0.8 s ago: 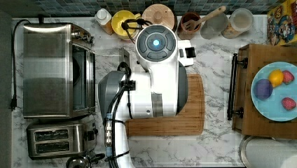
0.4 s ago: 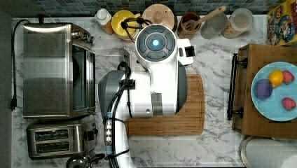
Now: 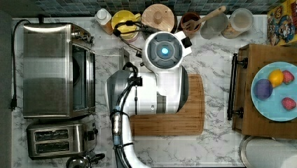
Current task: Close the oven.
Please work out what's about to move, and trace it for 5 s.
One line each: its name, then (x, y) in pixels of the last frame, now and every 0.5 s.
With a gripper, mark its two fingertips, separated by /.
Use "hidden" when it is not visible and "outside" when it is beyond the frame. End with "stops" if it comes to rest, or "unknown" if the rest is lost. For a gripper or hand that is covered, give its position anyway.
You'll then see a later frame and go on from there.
gripper: (156, 61)/(152, 59) (149, 72)/(145, 72) (157, 77)/(154, 77) (152, 87)/(149, 86) (135, 86)/(132, 86) (132, 83)/(129, 83) (131, 83)/(128, 83) (130, 83)/(127, 83) (126, 82)/(122, 82) (122, 82)/(118, 81) (120, 81)/(117, 81)

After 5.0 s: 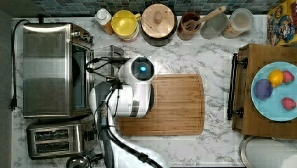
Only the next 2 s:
glass toaster oven door: (106, 81) (101, 80) (80, 80) stops
gripper: (120, 81)/(117, 81) (110, 81)/(106, 82) (79, 81)/(75, 81) (74, 81)/(70, 81) (72, 81)/(68, 81)

